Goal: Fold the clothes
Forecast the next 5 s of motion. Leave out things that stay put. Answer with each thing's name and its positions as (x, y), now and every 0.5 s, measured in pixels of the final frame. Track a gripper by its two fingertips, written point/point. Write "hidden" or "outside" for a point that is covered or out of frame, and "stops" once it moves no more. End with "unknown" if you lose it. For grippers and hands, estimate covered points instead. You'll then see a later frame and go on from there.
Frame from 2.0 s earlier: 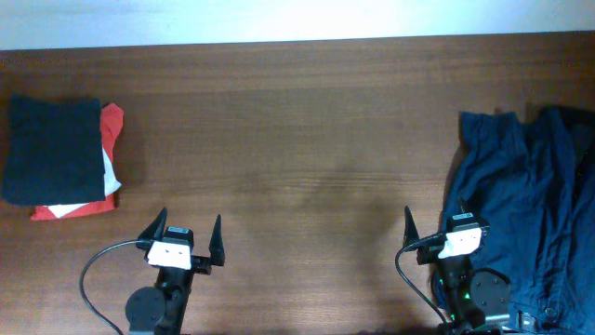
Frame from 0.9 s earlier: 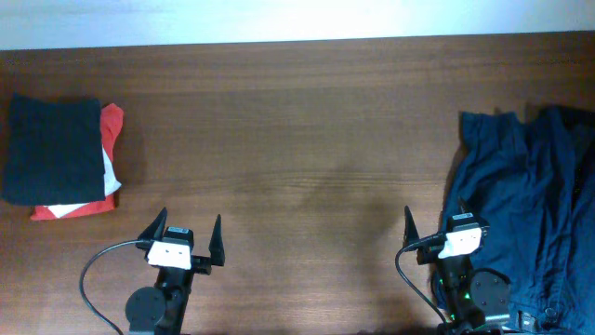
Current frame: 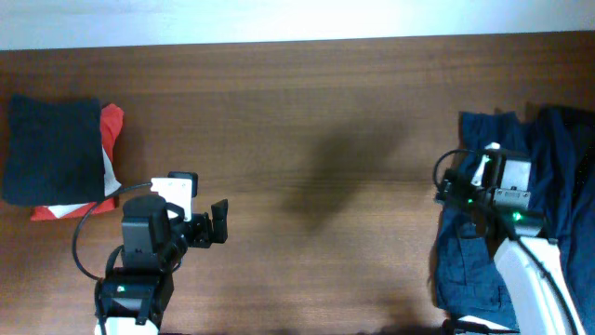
navy blue shorts: (521, 216) (521, 216) (521, 216) (477, 192) (433, 168) (398, 149) (398, 149) (398, 149) (363, 152) (278, 159) (266, 168)
robot's left gripper: (179, 200)/(225, 203) (179, 202)/(226, 204) (179, 202)/(226, 204) (179, 202)/(226, 204) (179, 202)/(226, 204) (193, 186)/(237, 192) (278, 190)/(303, 179) (293, 191)/(307, 172) (271, 164)/(271, 164) (166, 223)/(198, 192) (208, 254)/(237, 238)
robot's right gripper: (445, 181)/(486, 195) (456, 150)/(475, 160) (472, 163)/(472, 163) (532, 12)/(532, 12) (322, 47)/(324, 47) (437, 147)/(480, 166) (459, 163)/(502, 187) (459, 165)/(502, 188) (459, 166)/(502, 189) (450, 169)/(492, 190) (373, 200)/(413, 207)

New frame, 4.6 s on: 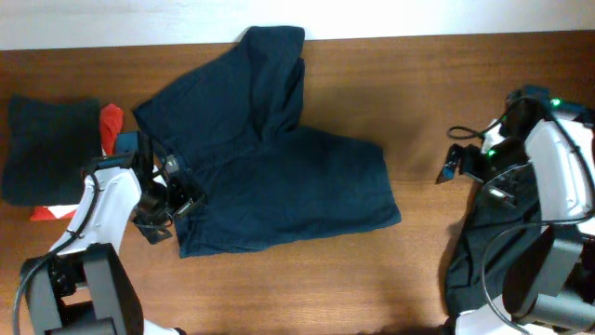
navy blue shorts: (260, 160) (267, 170) (274, 180) (280, 184) (281, 184) (282, 182) (296, 175) (306, 174) (314, 175) stops
robot's left gripper: (174, 234)/(207, 204) (207, 255)/(235, 240) (206, 271)/(233, 255) (190, 183)/(218, 169) (198, 184)/(224, 170) (198, 183)/(224, 170) (198, 182)/(225, 169) (198, 182)/(225, 169) (198, 182)/(225, 169) (190, 229)/(230, 212) (198, 256)/(231, 235)
robot's right gripper: (437, 181)/(478, 202) (385, 200)/(400, 203) (402, 256)/(402, 256) (365, 122)/(395, 125) (311, 104)/(332, 105) (319, 104)/(319, 104) (387, 125)/(407, 132) (376, 108)/(387, 112) (414, 125)/(423, 129) (442, 165)/(461, 175) (429, 231)/(446, 246)

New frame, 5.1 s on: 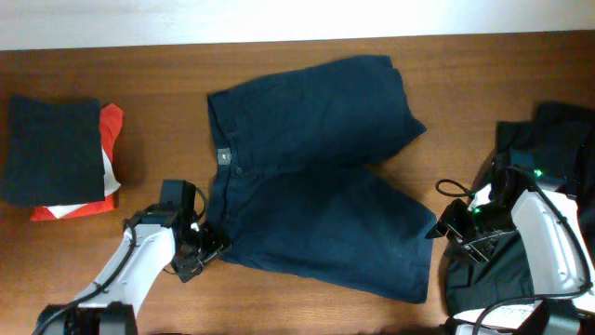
navy blue shorts: (314, 175) (314, 175) (314, 175) (314, 175) (314, 175) (313, 173) (322, 172) (326, 170) (314, 165) (307, 162) (308, 161)
robot's left gripper: (202, 268)/(230, 246) (206, 255)/(220, 242) (210, 243)/(212, 242) (211, 239)/(212, 238) (211, 240)/(212, 239) (208, 245)/(209, 244) (201, 234)/(201, 234) (181, 220)/(181, 220) (195, 183)/(195, 183) (173, 162)/(181, 155) (178, 192)/(200, 174)
robot's right gripper: (427, 237)/(444, 252) (423, 241)/(439, 257) (421, 242)/(438, 258) (390, 291)/(405, 305) (389, 290)/(402, 305) (407, 272)/(415, 282) (440, 235)/(440, 235) (467, 148)/(467, 148) (414, 117)/(414, 117) (394, 85)/(405, 87) (382, 167)/(398, 169)

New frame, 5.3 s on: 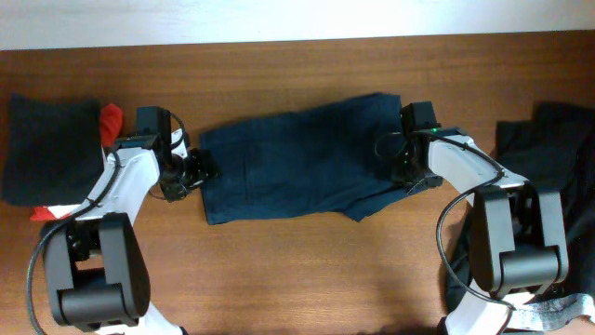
navy blue shorts: (309, 160) (299, 168) (280, 175) (284, 181) (298, 187) (304, 192) (295, 213) (210, 169) (124, 125) (68, 106) (58, 123)
robot's left gripper: (193, 189)/(222, 173) (216, 186)/(216, 186) (199, 141)/(199, 141) (247, 145)/(247, 145) (323, 165)/(323, 165) (267, 100)/(287, 98) (241, 200)/(265, 200) (282, 178)/(315, 174) (233, 136)/(234, 136) (12, 97)/(14, 97) outside/(22, 115)
robot's right gripper: (403, 178)/(420, 180) (390, 157)/(397, 157) (263, 218)/(266, 216) (352, 199)/(359, 198) (362, 208)/(372, 206) (350, 172)/(359, 171) (353, 210)/(367, 208) (372, 170)/(390, 167) (424, 173)/(442, 174) stops

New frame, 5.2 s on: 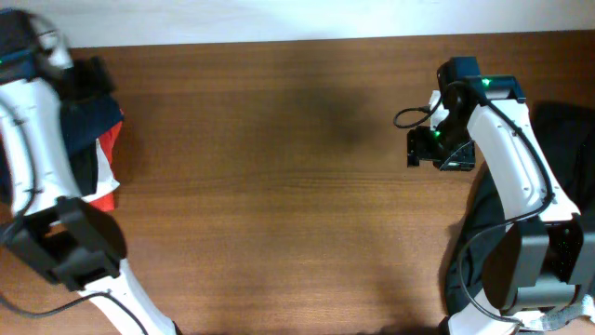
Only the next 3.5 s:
robot's left gripper: (60, 103)/(104, 83) (188, 181)/(235, 180) (131, 232)/(190, 227) (131, 233)/(190, 228) (132, 233)/(190, 228) (132, 237)/(191, 232) (143, 222)/(193, 214) (155, 215)/(204, 211)
robot's right gripper: (410, 165)/(442, 168) (397, 196)/(442, 201) (424, 216)/(475, 211) (428, 203)/(481, 196) (416, 205)/(465, 200) stops

